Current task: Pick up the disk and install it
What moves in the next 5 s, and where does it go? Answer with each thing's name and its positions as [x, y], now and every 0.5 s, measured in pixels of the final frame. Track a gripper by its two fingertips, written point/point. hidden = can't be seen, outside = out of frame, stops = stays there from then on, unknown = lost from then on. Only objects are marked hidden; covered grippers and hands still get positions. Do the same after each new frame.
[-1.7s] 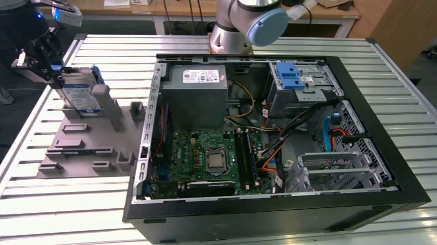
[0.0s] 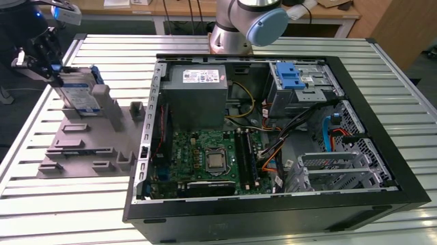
hard disk in blue caddy: [84, 93] [82, 90] [81, 88] [79, 86] [78, 84] [77, 81] [75, 79] stops
gripper: [63, 78]/[59, 86] [62, 76]/[57, 84] [61, 74]/[56, 82] [60, 72]/[55, 80] [58, 69]/[53, 77] [56, 67]/[51, 75] [55, 64]/[50, 72] stops

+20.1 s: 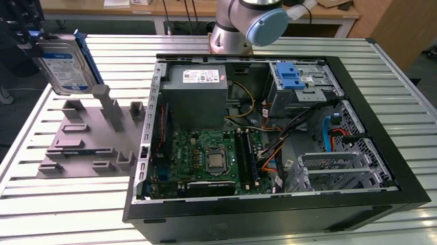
hard disk in blue caddy: [68, 65] [68, 64] [67, 64] [67, 63] [66, 62] [66, 61] [66, 61] [65, 60] [64, 59] stops
gripper: [45, 48]/[39, 56] [45, 48]/[39, 56] [44, 47]/[38, 55] [44, 47]/[38, 55] [43, 46]/[37, 54] [43, 44]/[37, 52] [42, 43]/[36, 51] [41, 42]/[35, 50] [41, 41]/[34, 49] stops

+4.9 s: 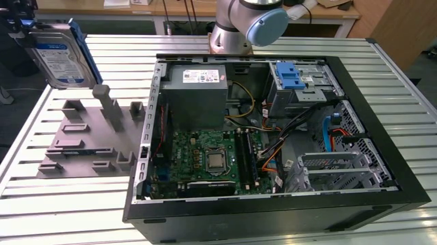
hard disk in blue caddy: [63, 56] [63, 56] [63, 55] [62, 53] [61, 52] [60, 51] [60, 50] [59, 48] [58, 47] stops
gripper: [39, 38]/[32, 46] [38, 37]/[32, 45] [38, 36]/[31, 44] [37, 35]/[30, 43] [36, 34]/[30, 42] [35, 32]/[28, 40] [34, 31]/[28, 39] [33, 29]/[26, 37] [32, 27]/[25, 35] [31, 26]/[24, 34] [30, 24]/[23, 32]

